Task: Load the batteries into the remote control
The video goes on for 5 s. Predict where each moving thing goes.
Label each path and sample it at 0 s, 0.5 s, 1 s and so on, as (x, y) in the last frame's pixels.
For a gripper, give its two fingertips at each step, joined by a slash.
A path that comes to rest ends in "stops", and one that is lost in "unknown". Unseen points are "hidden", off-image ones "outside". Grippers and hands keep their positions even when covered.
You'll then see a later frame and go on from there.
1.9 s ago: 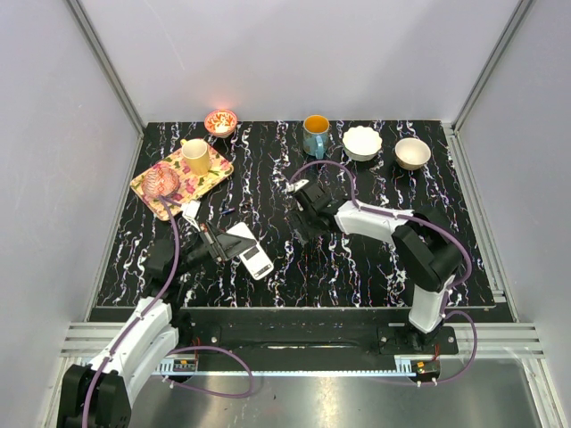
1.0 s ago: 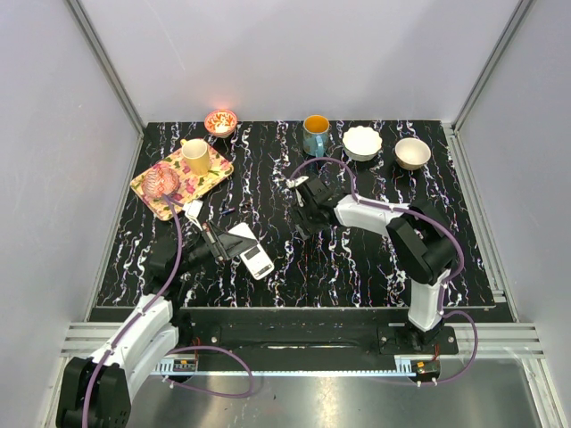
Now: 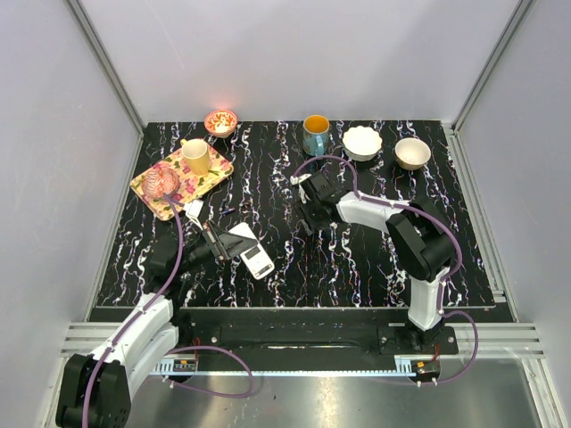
white remote control: (252, 251) (252, 251) (278, 231) (296, 227) (298, 226) stops
left gripper: (259, 242)/(253, 247) (260, 242)/(254, 247) (284, 222)/(279, 227) (301, 217)/(296, 224) (303, 216)/(298, 222) stops
right gripper: (302, 226)/(310, 235) (307, 227)/(312, 234) (340, 225)/(346, 229) (331, 235)/(337, 238) (309, 234)/(315, 237) (298, 235)/(305, 238) (299, 236)/(305, 240) (300, 238)/(306, 241) (301, 239)/(308, 242) (302, 239)/(308, 243) (300, 243)/(307, 247)

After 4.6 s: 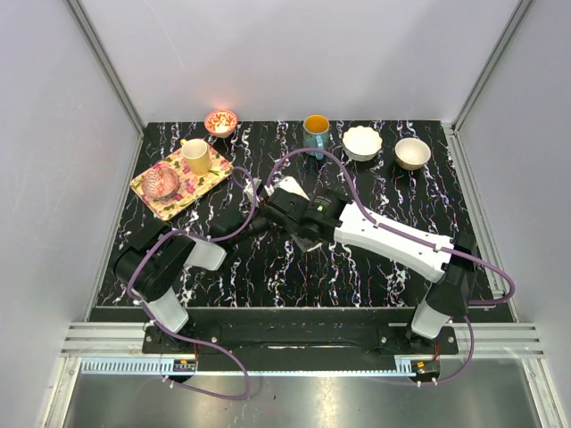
green battery: hidden hidden (313, 241) (314, 239) (314, 236) (313, 234) (312, 232) stops
right gripper: (302, 239)/(308, 243) (299, 244)/(306, 246) (295, 244)/(304, 242) (317, 227)/(327, 231) (325, 216)/(338, 228) (316, 220)/(332, 233) (316, 221)/(332, 233) (317, 223)/(331, 234) (313, 225)/(329, 236) (316, 223)/(330, 234) (318, 221)/(331, 233)

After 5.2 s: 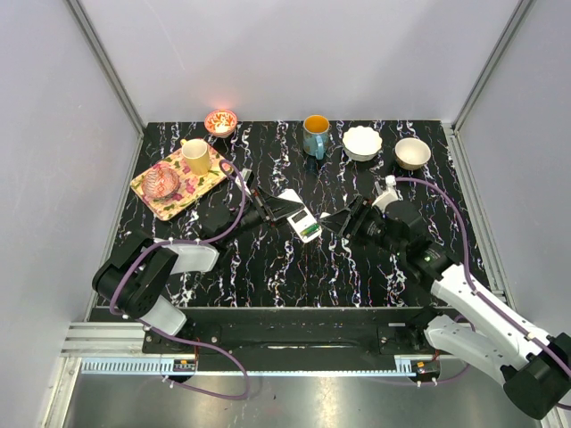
right gripper: (319, 220)/(332, 232) (318, 220)/(331, 231) (317, 220)/(330, 231) (315, 221)/(329, 231) (314, 219)/(328, 229) (313, 218)/(327, 228) (313, 217)/(327, 227) (313, 216)/(327, 226) (308, 217)/(322, 227) (304, 221)/(317, 229) (305, 221)/(317, 229)

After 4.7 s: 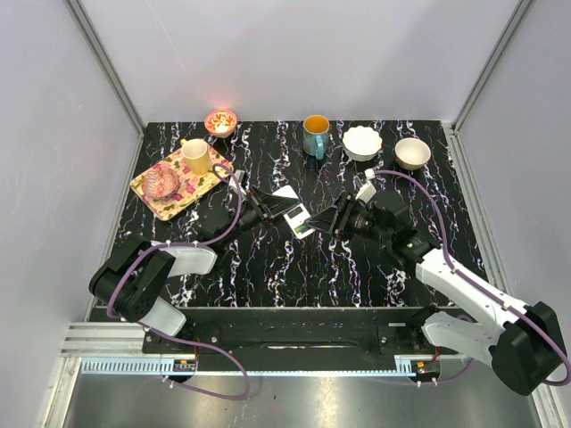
white remote control: (294, 212) (294, 211) (292, 210) (294, 211) (292, 212) (291, 211) (284, 207) stops
green battery: (302, 226) (302, 226) (301, 225) (302, 226) (301, 228) (301, 227) (296, 220) stops
left gripper: (300, 201)/(294, 207) (300, 201)/(294, 206) (298, 198)/(293, 204) (301, 200)/(295, 206) (300, 201)/(294, 207) (298, 200)/(292, 206) (289, 196)/(285, 202) (285, 193)/(280, 200) stops
right gripper: (304, 221)/(317, 229) (305, 221)/(317, 229) (302, 219)/(313, 227) (305, 221)/(316, 228) (303, 222)/(314, 229) (299, 222)/(311, 229) (303, 223)/(311, 231) (302, 221)/(309, 229) (298, 215)/(306, 223) stops

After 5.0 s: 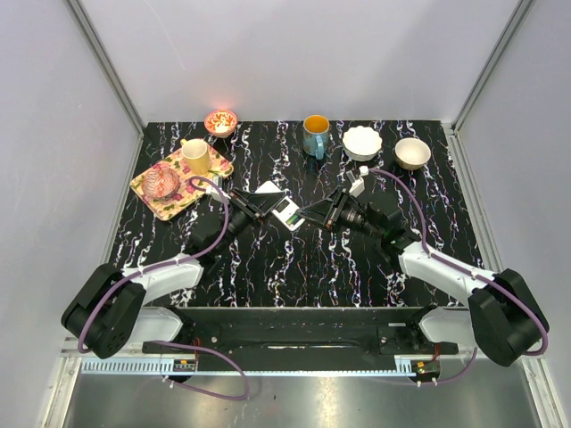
white remote control: (280, 206) (278, 204) (281, 205) (278, 212) (276, 227) (273, 240) (264, 237) (263, 239) stops
green battery: (294, 218) (292, 217) (294, 217) (290, 225) (285, 241) (279, 256) (273, 254) (273, 255) (272, 256) stops
left gripper: (285, 193)/(280, 200) (282, 192)/(277, 199) (285, 193)/(281, 200) (283, 201)/(278, 207) (282, 216)/(277, 222) (280, 229)/(275, 234) (272, 227)/(266, 234) (271, 228)/(265, 235) (270, 229)/(264, 236) stops
right gripper: (297, 212)/(304, 219) (295, 210)/(302, 217) (296, 210)/(303, 217) (316, 208)/(327, 220) (325, 211)/(337, 219) (318, 212)/(333, 213) (316, 213)/(340, 223) (317, 210)/(344, 221) (318, 208)/(346, 220) stops

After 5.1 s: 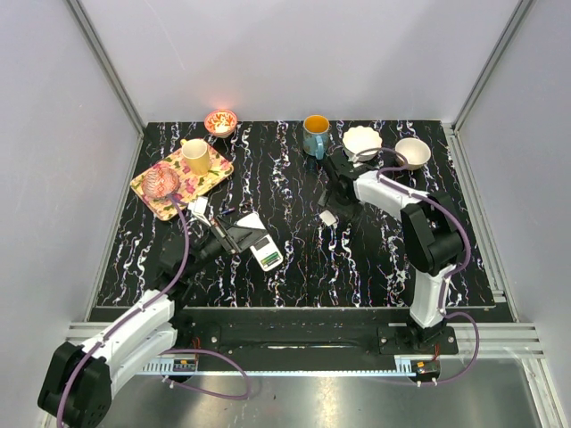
right gripper: (320, 203)/(349, 218) (319, 214)/(342, 217) (321, 218)/(341, 219) (326, 217)/(344, 222) (328, 218)/(344, 228) (328, 217)/(343, 229) (328, 216)/(341, 220) (326, 228)/(339, 222) stops

